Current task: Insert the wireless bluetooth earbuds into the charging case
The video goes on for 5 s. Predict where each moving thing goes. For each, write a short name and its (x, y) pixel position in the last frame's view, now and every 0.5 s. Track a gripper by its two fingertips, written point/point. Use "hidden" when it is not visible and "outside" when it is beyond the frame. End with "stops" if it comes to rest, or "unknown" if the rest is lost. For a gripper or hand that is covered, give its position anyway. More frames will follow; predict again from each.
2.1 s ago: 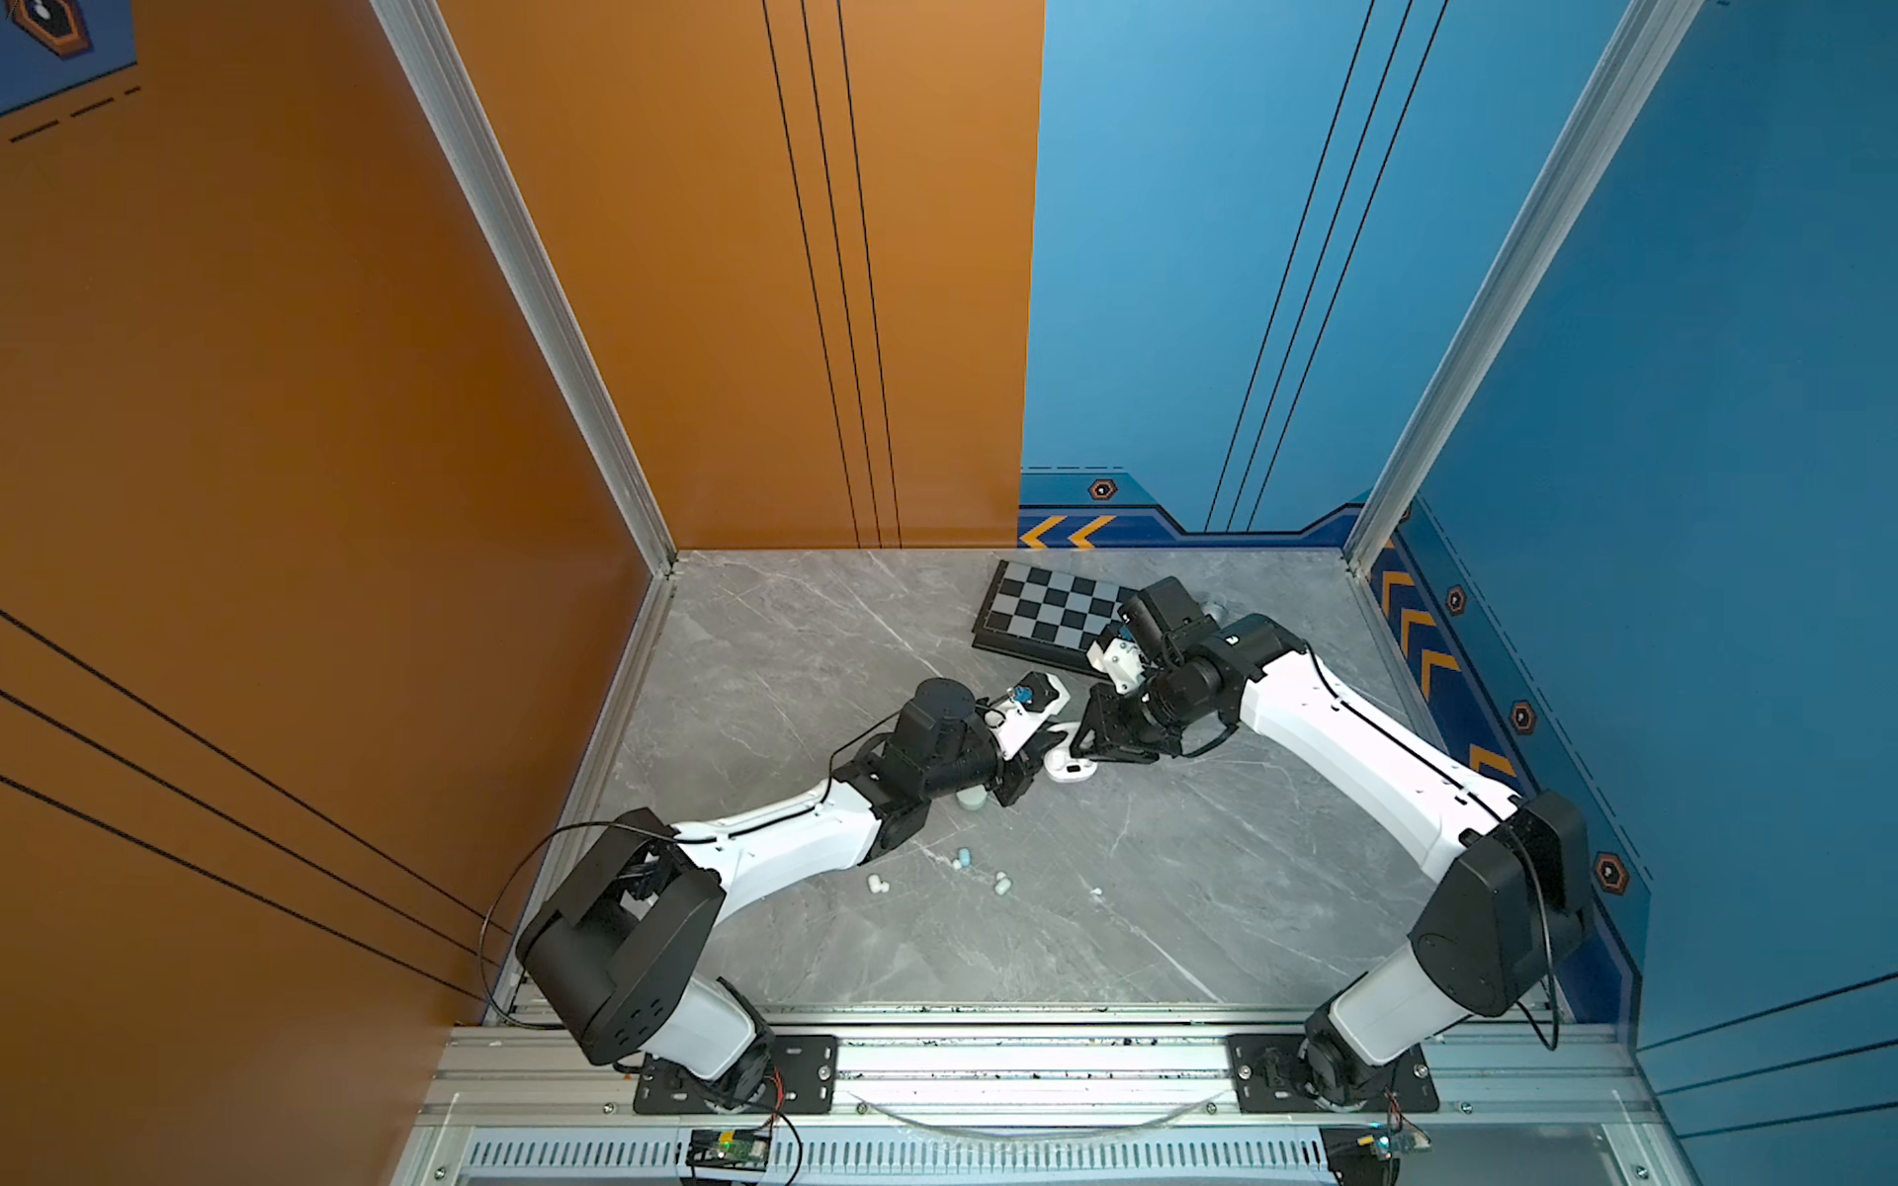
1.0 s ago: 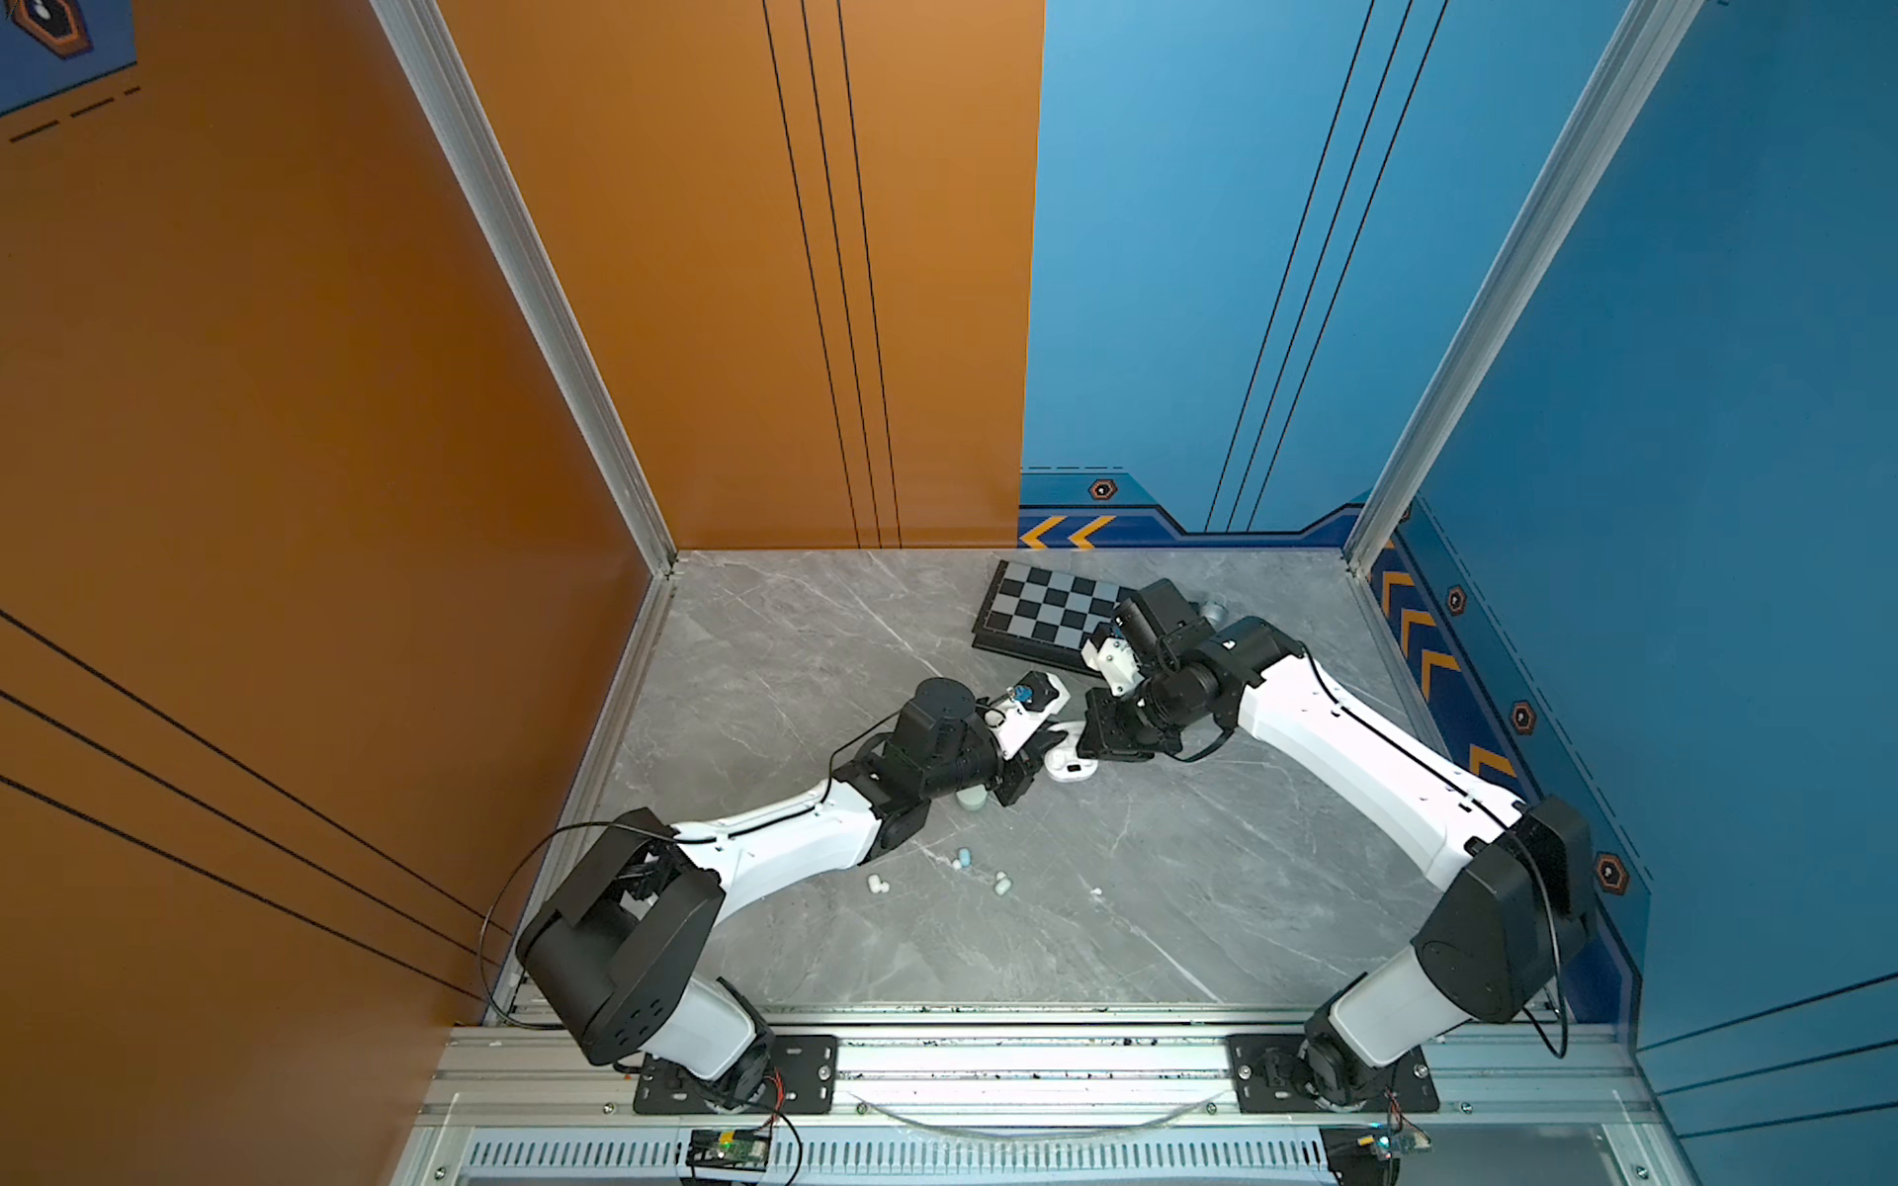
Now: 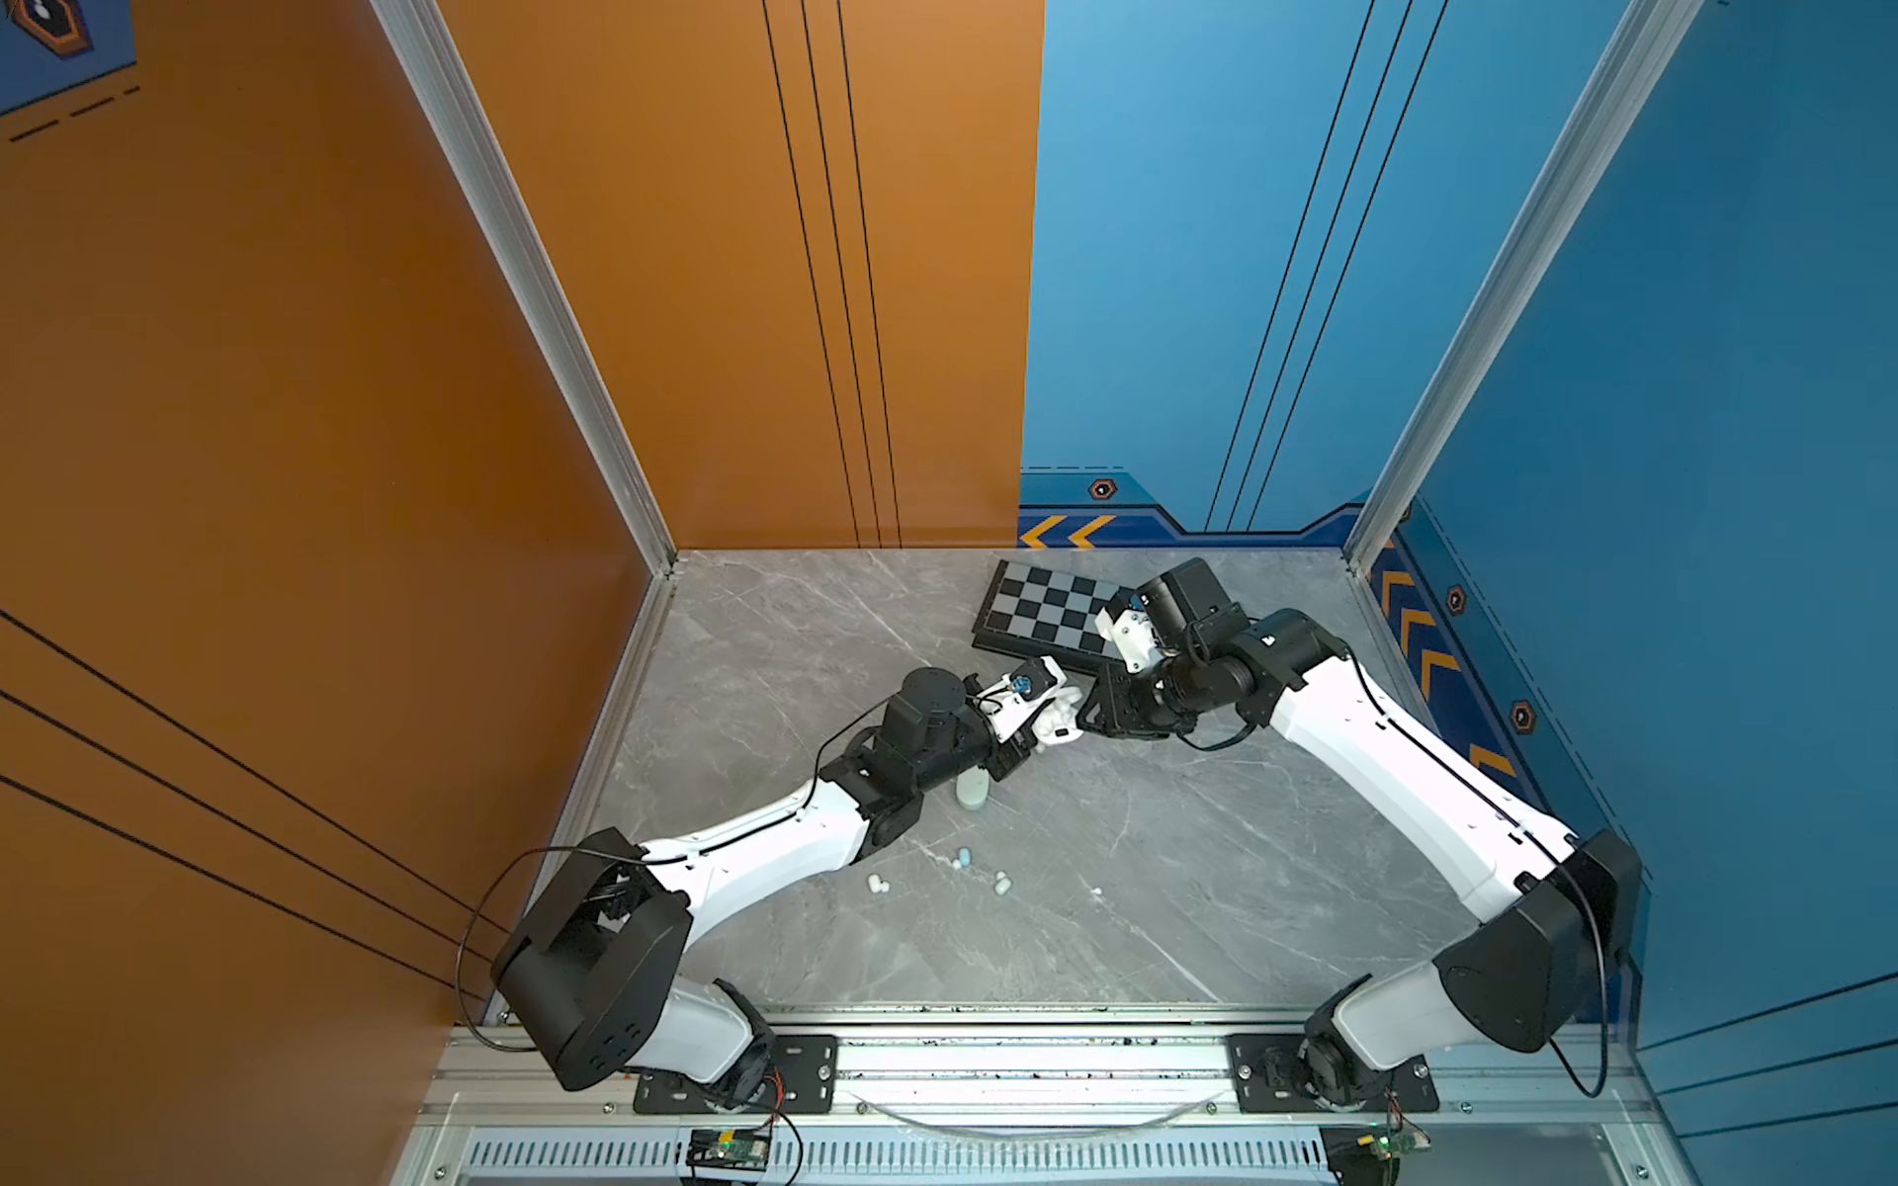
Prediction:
white charging case: (1059, 720) (1061, 714) (1064, 708) (1068, 702) (1068, 697) (967, 688) (830, 700) (821, 711) (811, 723) stops
robot's left gripper: (1047, 693)/(1051, 699) (1051, 683)/(1055, 689) (1057, 677)/(1061, 683) (1060, 672)/(1064, 678) (1054, 666)/(1059, 672) (944, 666)/(950, 670) (796, 684)/(804, 686) (762, 716)/(770, 717) (765, 719)/(774, 721) stops
robot's right gripper: (1079, 723)/(1095, 724) (1071, 712)/(1094, 713) (1069, 696)/(1090, 698) (1078, 686)/(1095, 687) (1083, 673)/(1102, 675) (1064, 693)/(1083, 692) (890, 860)/(905, 836) (859, 874)/(878, 841) (861, 889)/(876, 858) (870, 884)/(881, 856) (882, 877)/(888, 861)

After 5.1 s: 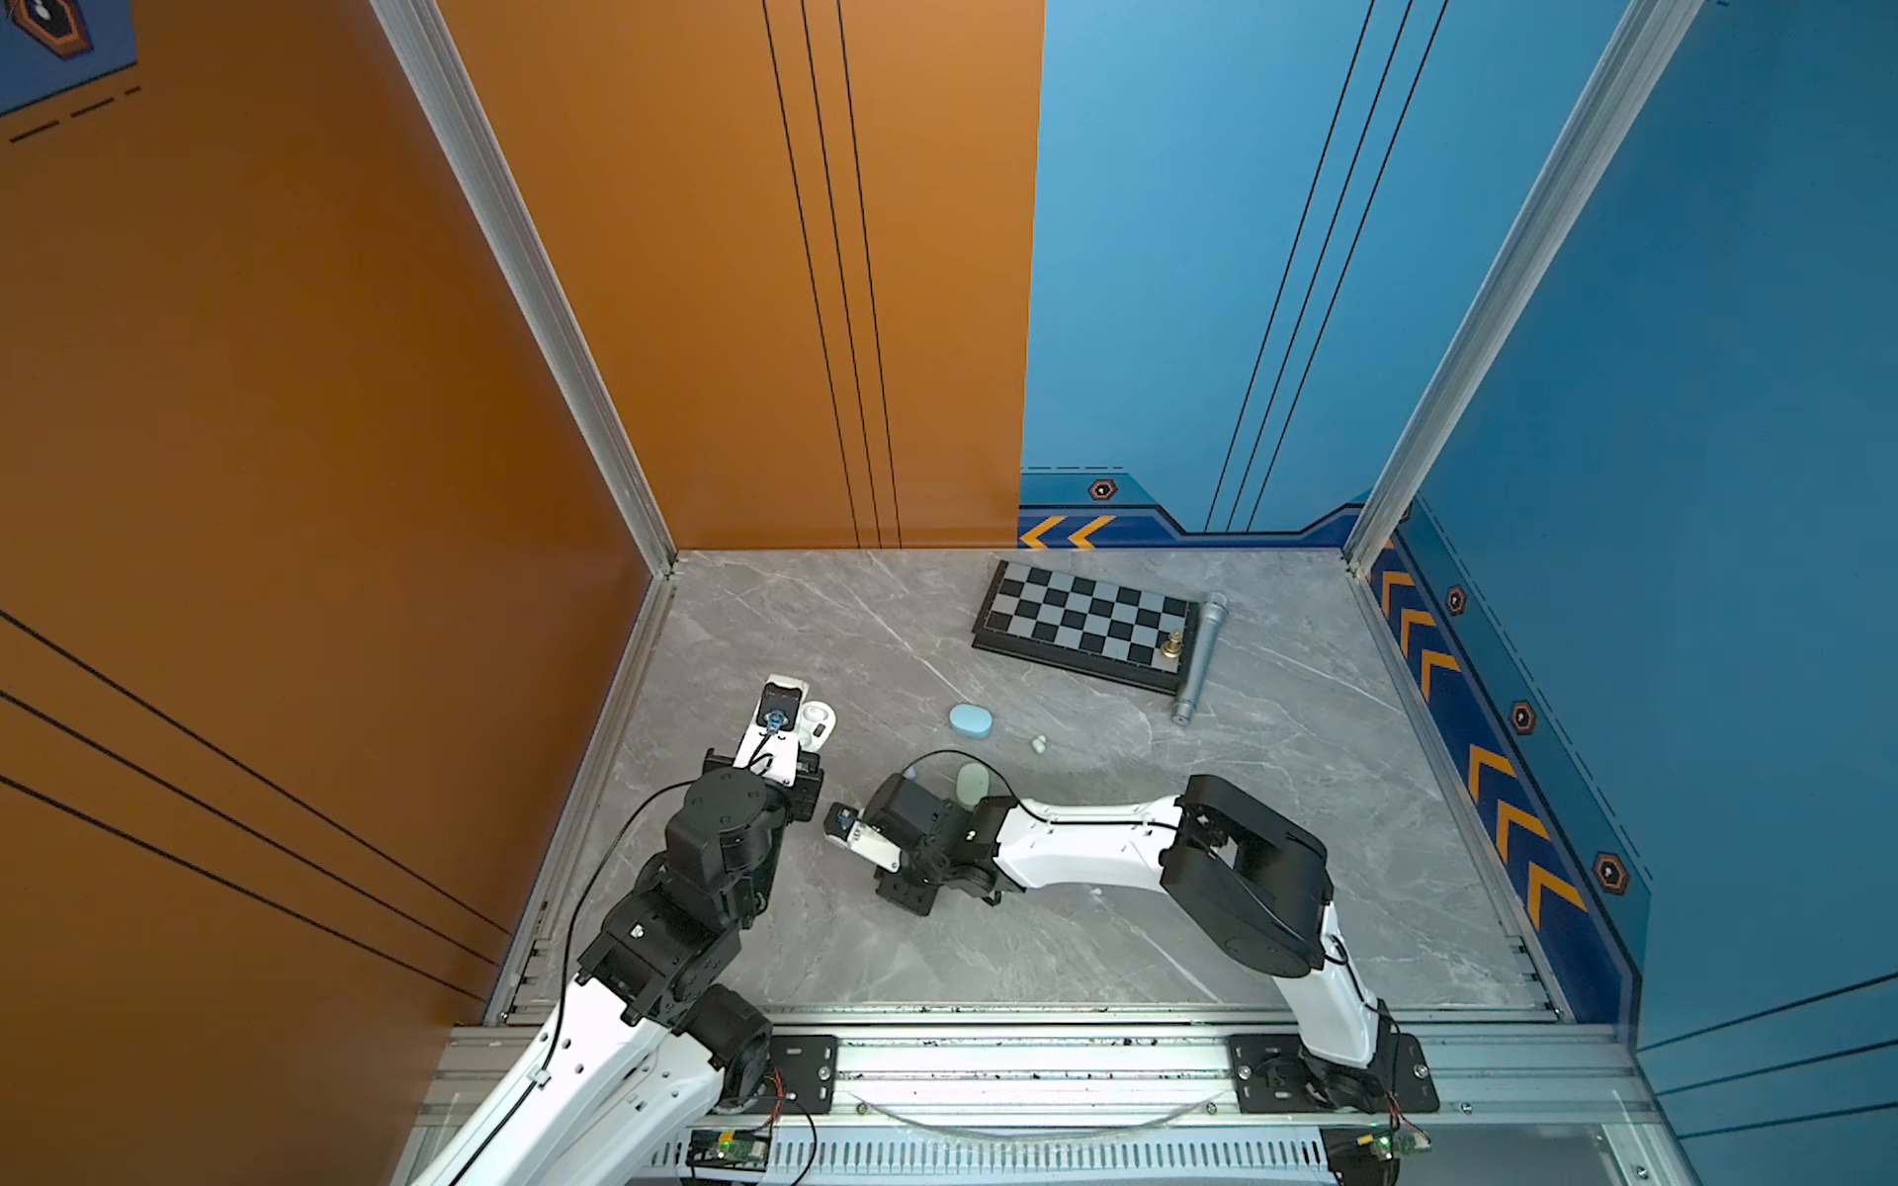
white charging case: (813, 723) (826, 722) (833, 720) (830, 720) (827, 721) (824, 722) (822, 723) (838, 721) (866, 718) (955, 694) (1023, 688)
robot's left gripper: (779, 710)/(787, 712) (794, 704)/(802, 706) (799, 705)/(807, 707) (794, 704)/(802, 706) (792, 705)/(800, 707) (790, 708)/(798, 710) (789, 709)/(797, 710) (788, 708)/(796, 710) (838, 703)/(846, 706) (932, 675)/(938, 678) (1017, 670)/(1023, 674)
robot's right gripper: (883, 876)/(888, 862) (889, 865)/(894, 852) (897, 871)/(907, 848) (892, 864)/(902, 842) (885, 828)/(898, 807) (884, 873)/(897, 849) (885, 871)/(895, 853) (888, 866)/(893, 857) (924, 795)/(929, 789) (1043, 750)/(1049, 747) (1046, 717)/(1051, 716)

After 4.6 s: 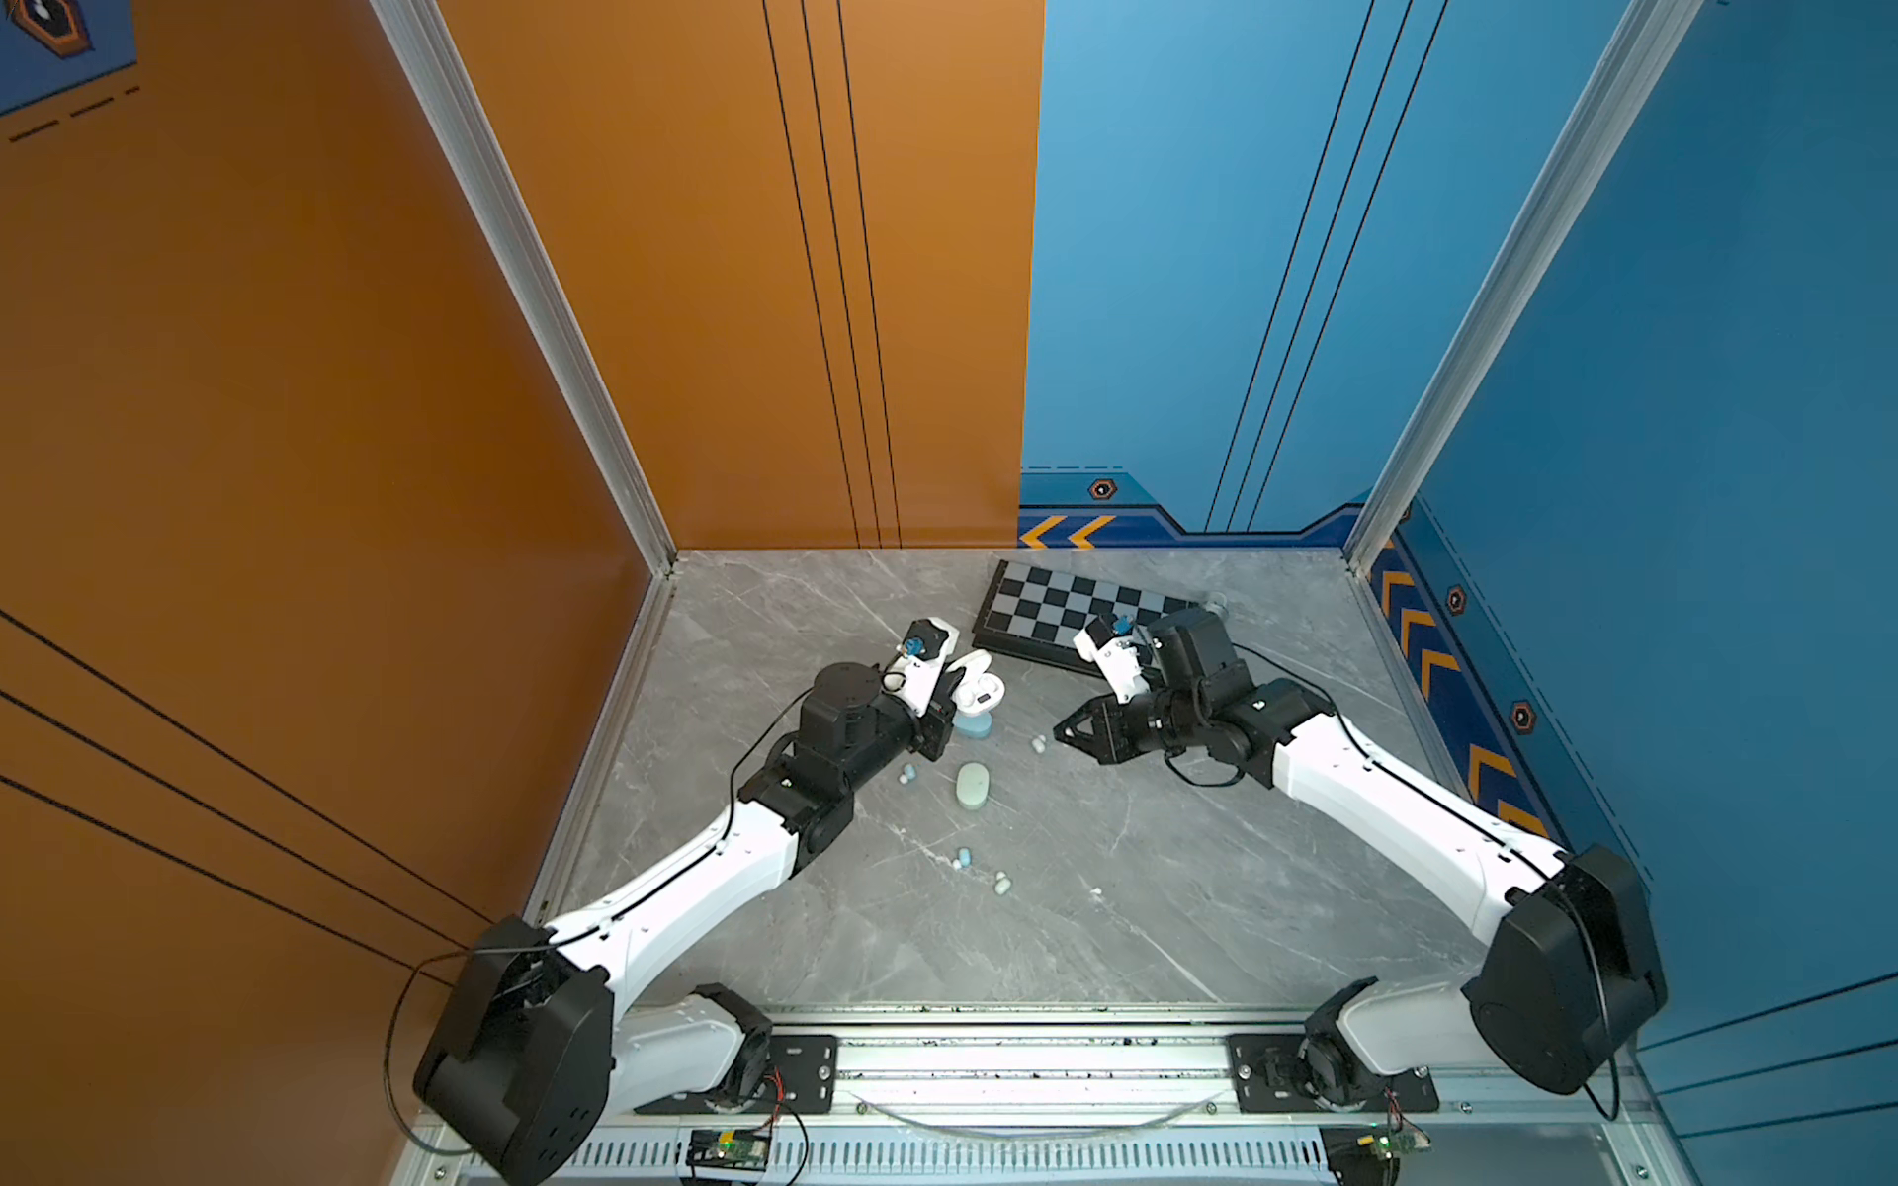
white charging case: (979, 688) (1036, 688) (1050, 690) (1050, 685) (1050, 685) (1049, 685) (1047, 685) (1046, 683) (1045, 681) (1050, 686) (1074, 714)
robot's left gripper: (957, 667)/(963, 671) (1028, 669)/(1033, 674) (1042, 666)/(1046, 671) (1045, 661)/(1050, 666) (1044, 659)/(1050, 664) (1042, 657)/(1047, 662) (1038, 660)/(1043, 664) (1038, 659)/(1043, 664) (1037, 659)/(1042, 663) (1036, 653)/(1042, 657) (1046, 669)/(1051, 675)
robot's right gripper: (1056, 734)/(1062, 733) (1042, 708)/(1047, 708) (1039, 674)/(1044, 675) (1044, 681)/(1049, 682) (1043, 675)/(1048, 677) (1040, 675)/(1045, 677) (1036, 678)/(1041, 680) (1031, 682)/(1036, 683) (1030, 680)/(1040, 682) (1039, 662)/(1052, 664) (1099, 621)/(1114, 625)

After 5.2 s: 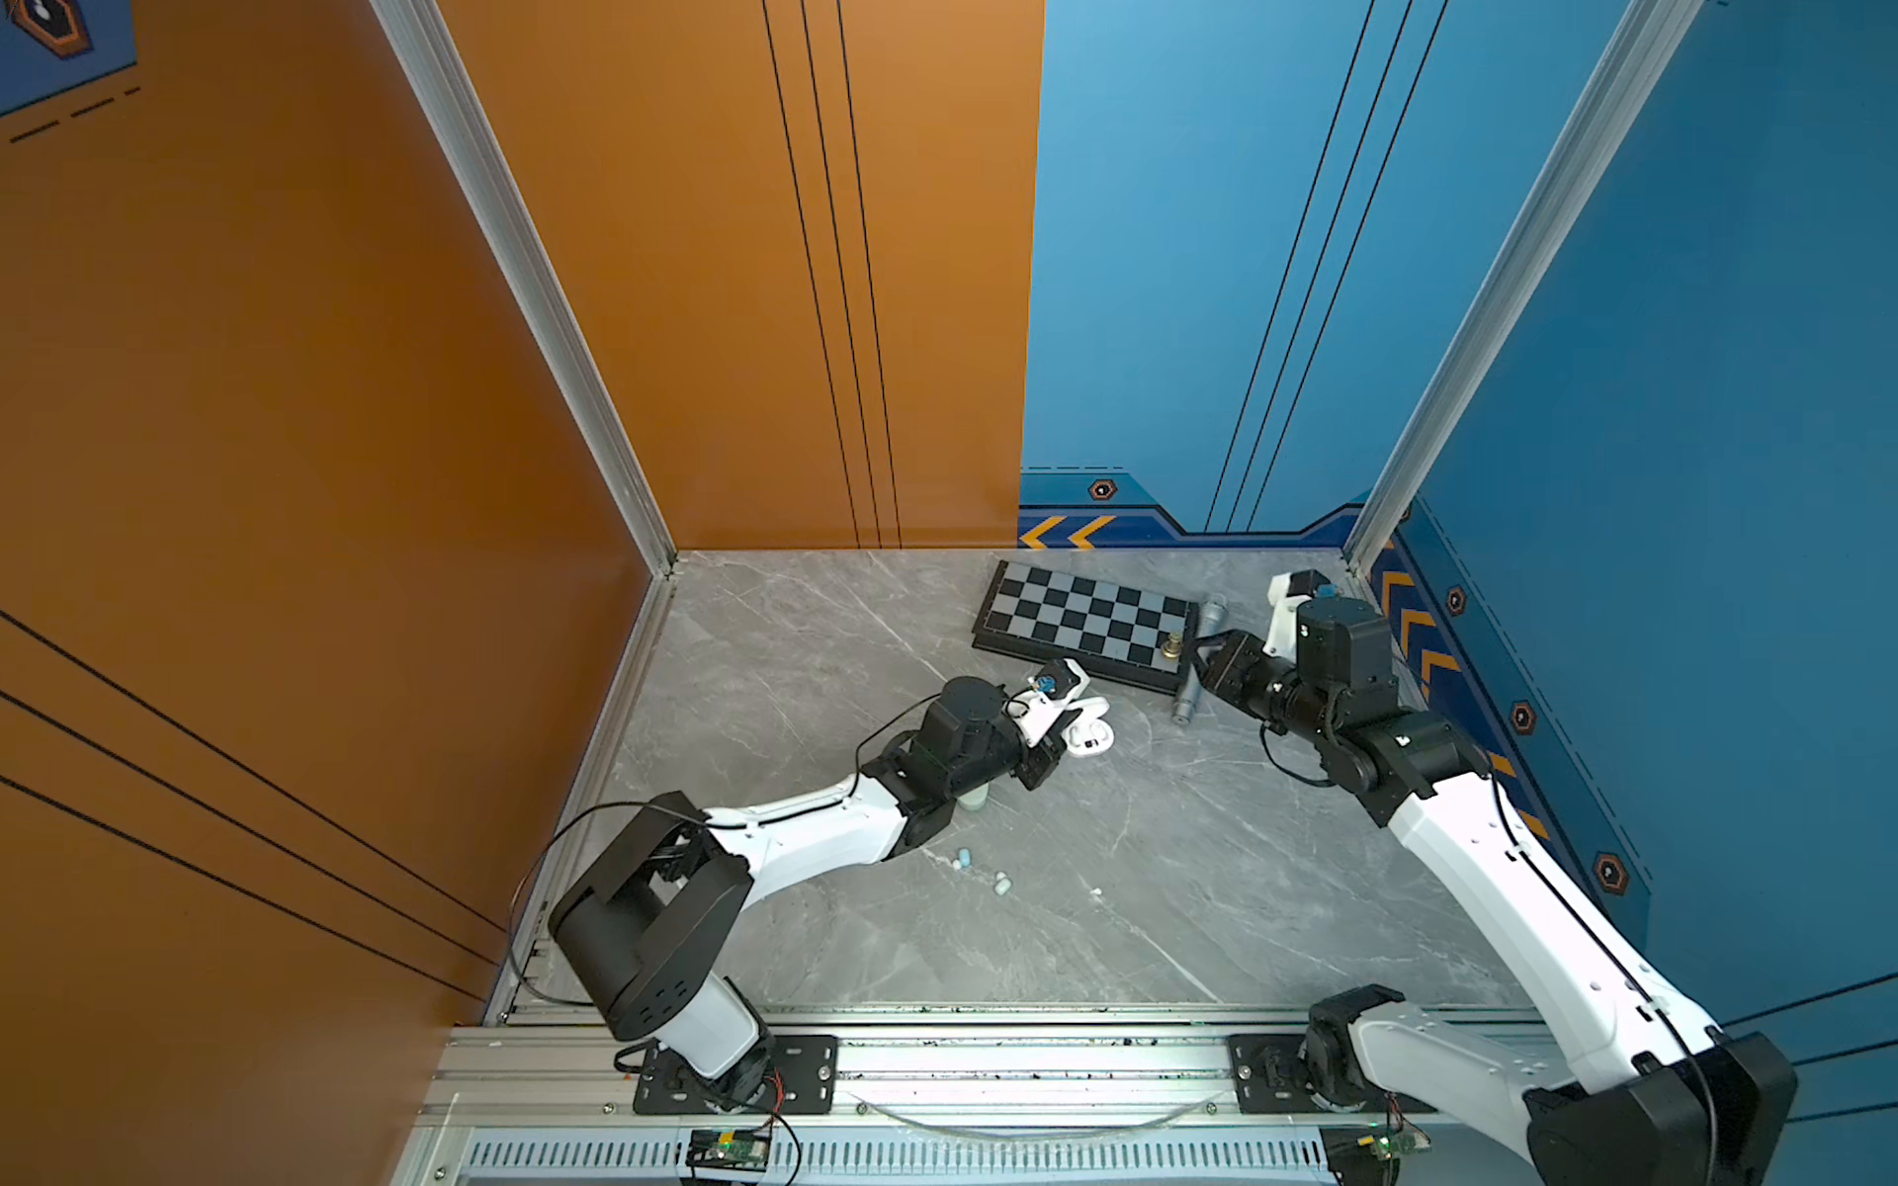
white charging case: (1085, 726) (1145, 774) (1143, 780) (1142, 787) (1142, 797) stops
white earbud: (1088, 738) (1145, 783) (1143, 789) (1142, 796) (1142, 808) (1142, 812) (1142, 812) (1142, 812) hidden hidden hidden
robot's left gripper: (1075, 706)/(1079, 711) (1134, 750)/(1138, 755) (1130, 759)/(1135, 764) (1130, 764)/(1135, 769) (1113, 767)/(1132, 789) (1066, 682)/(1101, 723) (918, 665)/(984, 705) (890, 693)/(959, 719) stops
robot's right gripper: (1192, 646)/(1209, 657) (1260, 755)/(1275, 774) (1256, 760)/(1271, 780) (1255, 752)/(1270, 772) (1254, 737)/(1278, 764) (1214, 732)/(1252, 756) (1143, 737)/(1182, 745) (1137, 768)/(1175, 770) (1141, 791)/(1180, 789) (1123, 817)/(1176, 807) (1118, 828)/(1168, 816)

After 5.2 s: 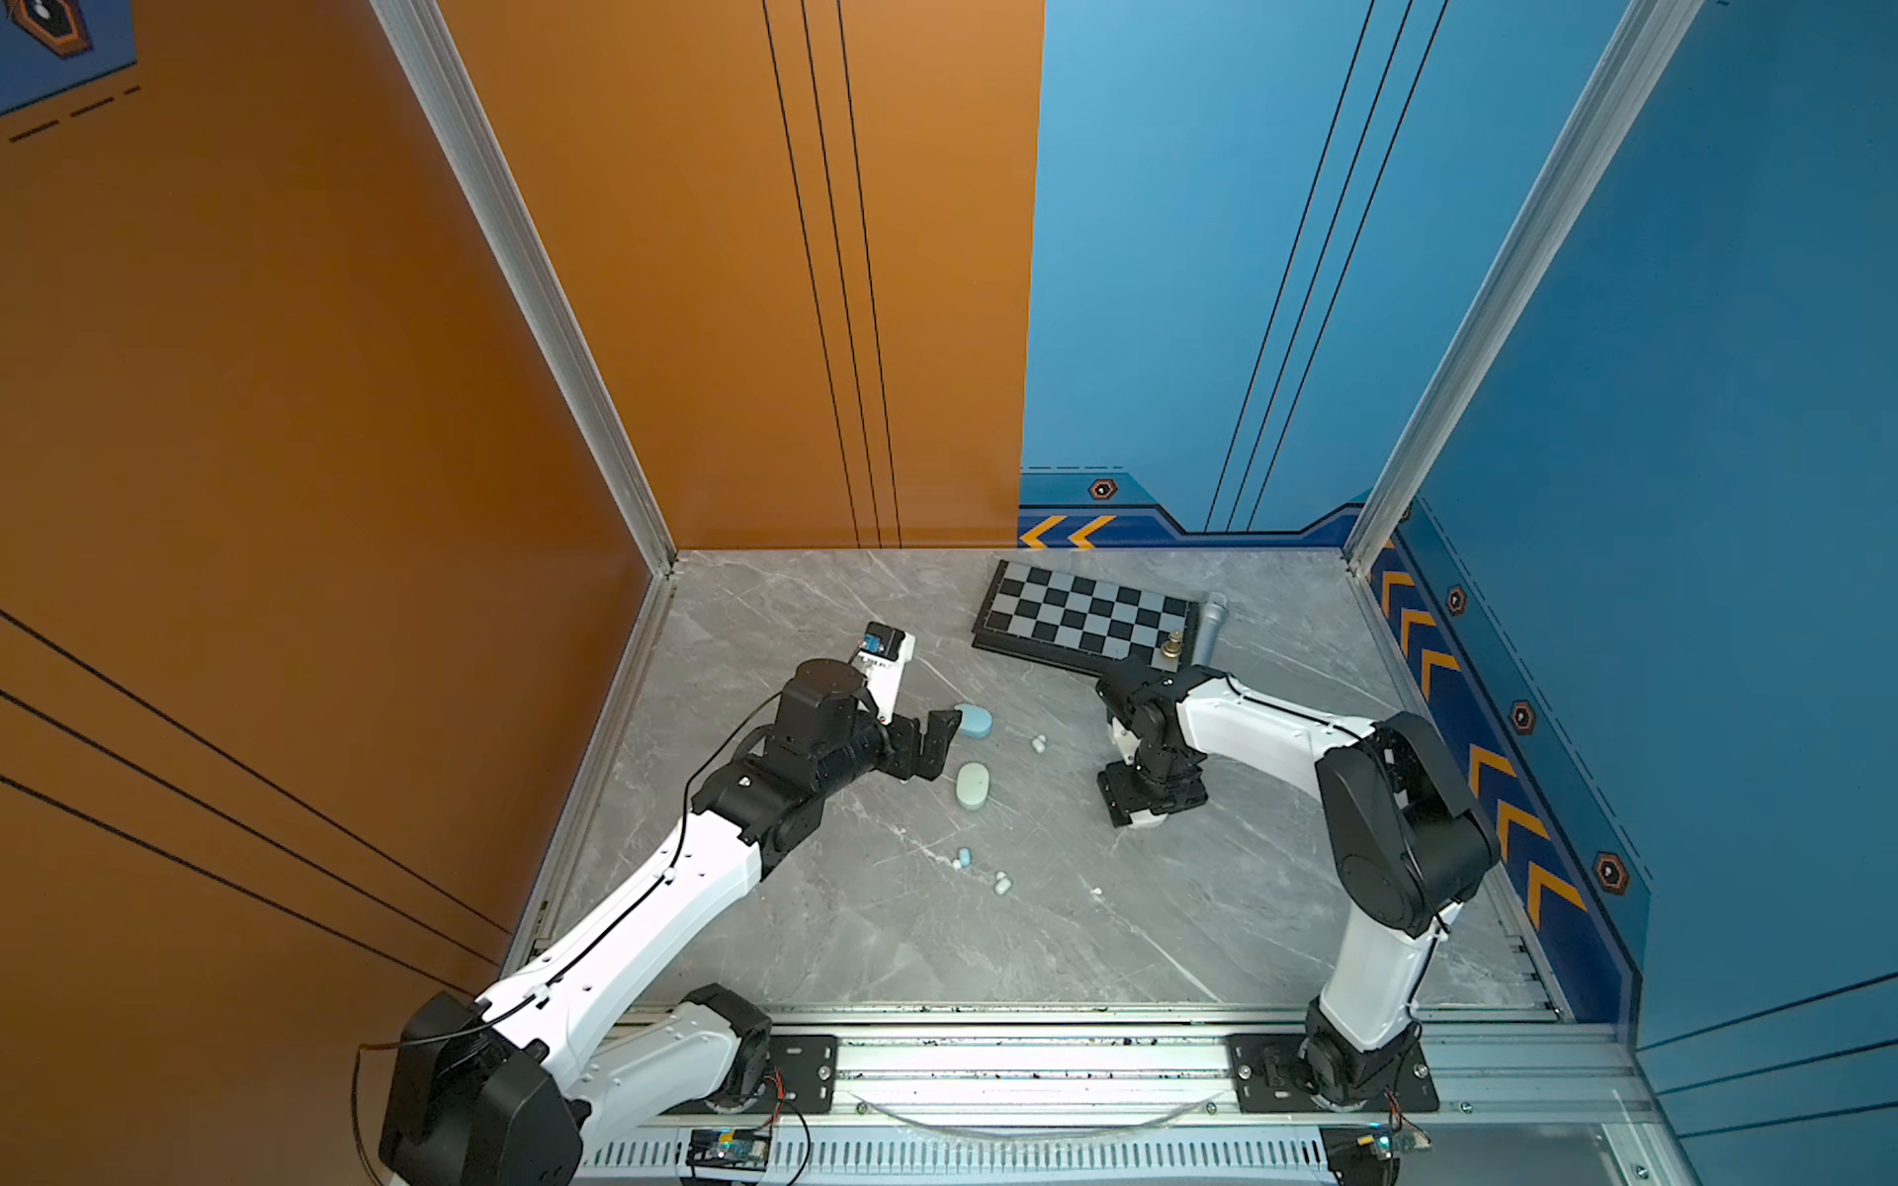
white charging case: (1145, 809) (1145, 812) (1180, 872) stops
pale green charging case: (973, 786) (973, 786) (973, 786) (973, 786) (973, 786) (973, 786) (973, 786) (985, 788) (1017, 795) (1049, 802) (1068, 806)
robot's left gripper: (887, 691)/(957, 716) (888, 693)/(957, 717) (888, 693)/(958, 718) (886, 690)/(956, 716) (861, 687)/(934, 712) (816, 715)/(894, 727) (805, 728)/(883, 738) (794, 726)/(874, 737) (792, 725)/(872, 737) (800, 724)/(878, 738) (821, 729)/(896, 746)
robot's right gripper: (1117, 823)/(1166, 811) (1123, 823)/(1163, 813) (1157, 882)/(1199, 871) (1157, 897)/(1203, 884) (1116, 821)/(1165, 808) (973, 767)/(1018, 759) (952, 779)/(999, 775) (956, 777)/(991, 774) (999, 791)/(1026, 789) (1064, 790)/(1091, 801) (1075, 764)/(1110, 792)

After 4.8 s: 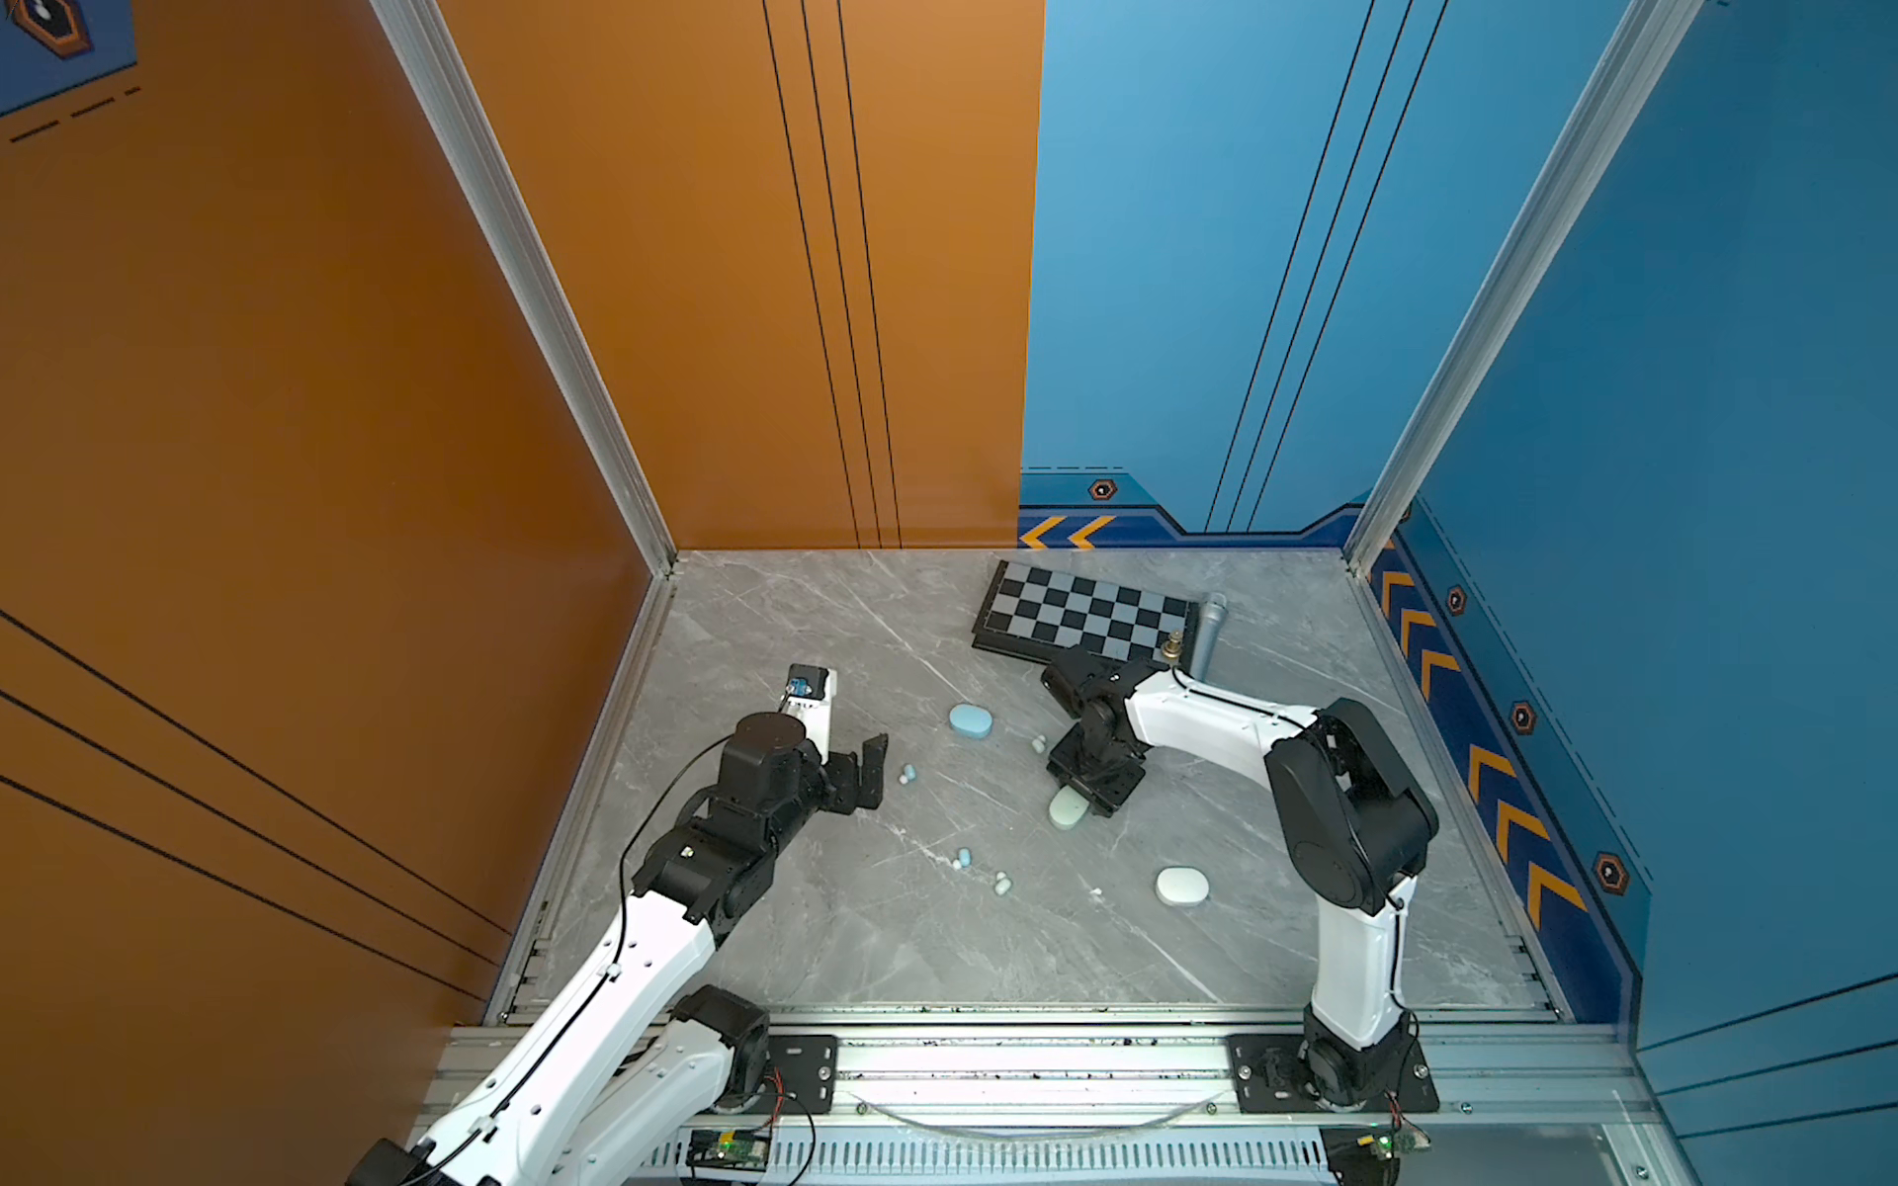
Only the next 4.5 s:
pale green charging case: (1068, 806) (1068, 806) (1068, 806) (1066, 806) (1063, 806) (1062, 806) hidden hidden (1065, 848) hidden
robot's left gripper: (806, 727)/(883, 740) (842, 729)/(915, 757) (850, 727)/(923, 758) (850, 720)/(923, 752) (847, 718)/(921, 750) (845, 720)/(919, 753) (829, 723)/(904, 759) (870, 714)/(934, 769) (923, 745)/(972, 815) (929, 750)/(975, 822)
robot's right gripper: (1065, 786)/(1095, 809) (1095, 734)/(1135, 759) (1055, 780)/(1102, 803) (1044, 799)/(1082, 817) (1052, 798)/(1080, 805) (1053, 854)/(1072, 833) (1057, 869)/(1075, 826) (1061, 864)/(1084, 802) (1059, 872)/(1081, 826) (1055, 861)/(1076, 820)

